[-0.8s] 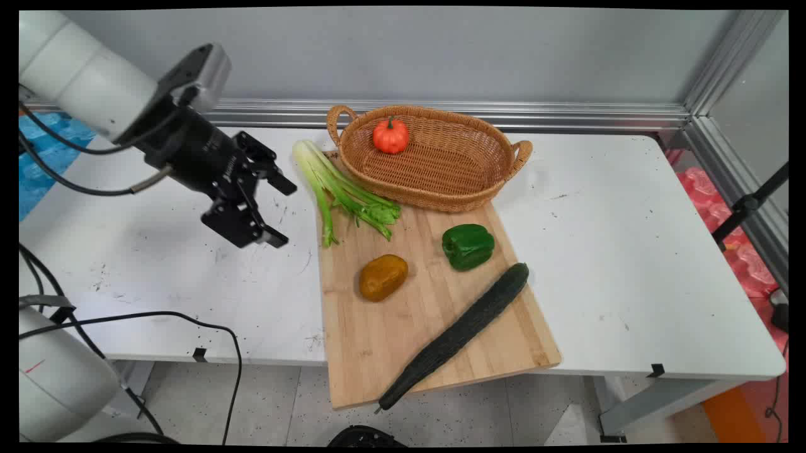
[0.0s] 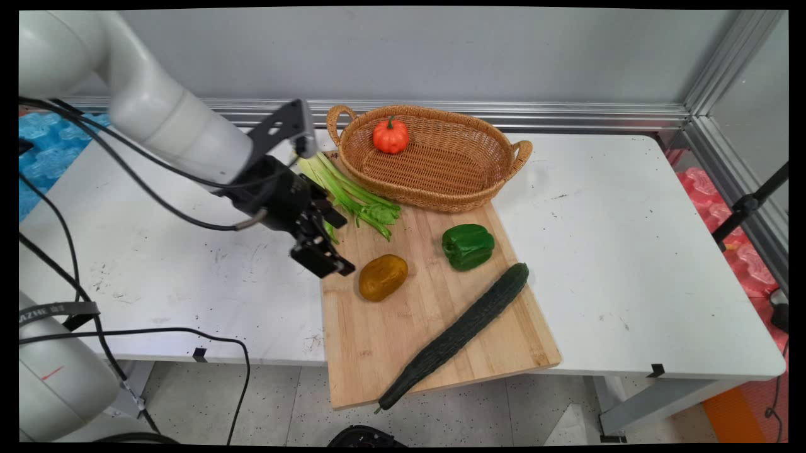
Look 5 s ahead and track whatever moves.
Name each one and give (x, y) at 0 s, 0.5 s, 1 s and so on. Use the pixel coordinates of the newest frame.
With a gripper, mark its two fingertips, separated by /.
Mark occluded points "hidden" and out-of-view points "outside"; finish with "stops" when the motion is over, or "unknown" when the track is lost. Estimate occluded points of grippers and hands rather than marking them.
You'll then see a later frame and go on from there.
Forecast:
yellow-brown potato: (383, 277) (383, 277) (383, 277) (382, 276) (379, 271) (375, 256) (367, 212) (360, 167) (375, 122) (403, 95) (426, 103)
black robot gripper: (351, 269)/(344, 223) (370, 279)/(357, 237) (385, 288)/(368, 249) (387, 290)/(373, 259) (383, 283)/(373, 259) (378, 269)/(369, 245) (369, 224)/(361, 199) (360, 180)/(354, 154) (375, 134)/(369, 107) (404, 107)/(397, 81) (427, 113)/(420, 91)

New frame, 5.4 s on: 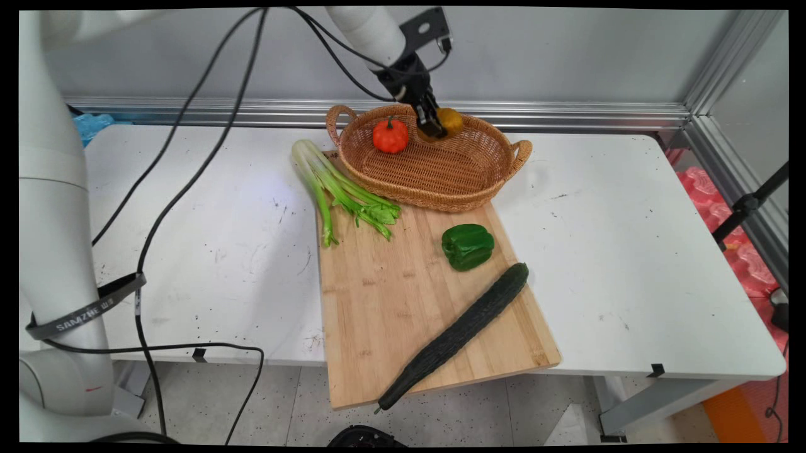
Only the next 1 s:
yellow-brown potato: (440, 125) (442, 137) (443, 146)
black robot gripper: (440, 135)/(433, 113) (443, 148)/(437, 126) (443, 159)/(437, 136)

